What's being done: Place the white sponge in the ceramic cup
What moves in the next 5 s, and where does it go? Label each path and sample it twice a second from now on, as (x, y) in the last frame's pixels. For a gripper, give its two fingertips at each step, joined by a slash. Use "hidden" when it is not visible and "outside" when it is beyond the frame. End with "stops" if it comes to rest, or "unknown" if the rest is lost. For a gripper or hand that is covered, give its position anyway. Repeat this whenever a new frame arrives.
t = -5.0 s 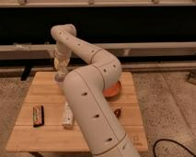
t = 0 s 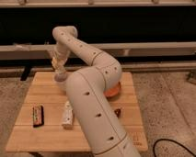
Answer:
white sponge: (61, 70) (60, 70) (60, 69) (60, 69) (60, 69) (60, 69) (57, 69) (57, 68) (56, 72) (55, 76) (55, 75)
robot's right gripper: (58, 66)/(59, 66) (58, 66)/(59, 66) (57, 66)/(58, 66) (57, 66)/(58, 65) (55, 67)/(59, 65) (56, 66)/(58, 65) (51, 66)/(56, 64) (46, 68)/(59, 61) (46, 69)/(61, 61) (45, 68)/(60, 61) (44, 69)/(62, 59)

